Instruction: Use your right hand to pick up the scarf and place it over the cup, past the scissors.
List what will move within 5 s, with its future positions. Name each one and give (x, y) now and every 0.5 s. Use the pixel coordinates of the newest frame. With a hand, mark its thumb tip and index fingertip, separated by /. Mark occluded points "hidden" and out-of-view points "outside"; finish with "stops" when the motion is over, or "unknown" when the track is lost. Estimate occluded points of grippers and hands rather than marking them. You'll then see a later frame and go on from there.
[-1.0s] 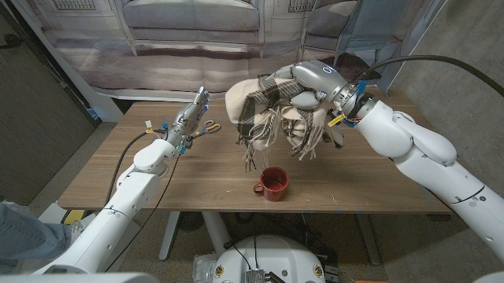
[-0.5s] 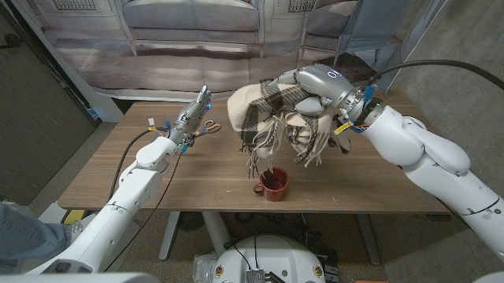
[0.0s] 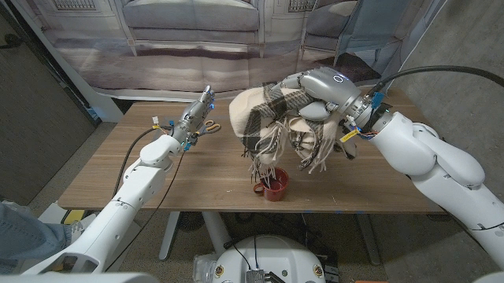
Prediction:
beige plaid scarf: (285, 127) (285, 135) (283, 141) (283, 147) (279, 153) (273, 159) (270, 161) (270, 164) (271, 168) (272, 173) (271, 176)
right robot hand: (284, 113)/(269, 94) (285, 120)/(269, 102) (283, 128)/(267, 109) (283, 135)/(266, 116) (279, 143)/(262, 125) (274, 150)/(256, 132) (269, 153)/(253, 136) (269, 156)/(253, 140) (270, 162)/(254, 146) (271, 169)/(256, 152) (270, 172)/(255, 156)

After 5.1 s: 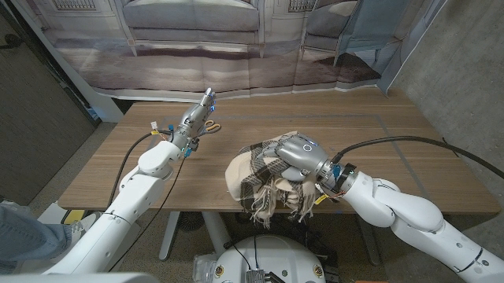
right robot hand: (269, 173)/(255, 156) (267, 178)/(253, 162) (268, 178)/(254, 161) (269, 178)/(255, 160) (271, 177)/(259, 156) (271, 179)/(260, 154) (268, 184)/(260, 153) (263, 189)/(259, 152) (258, 193)/(257, 150) (261, 191)/(258, 148) (266, 186)/(261, 145)

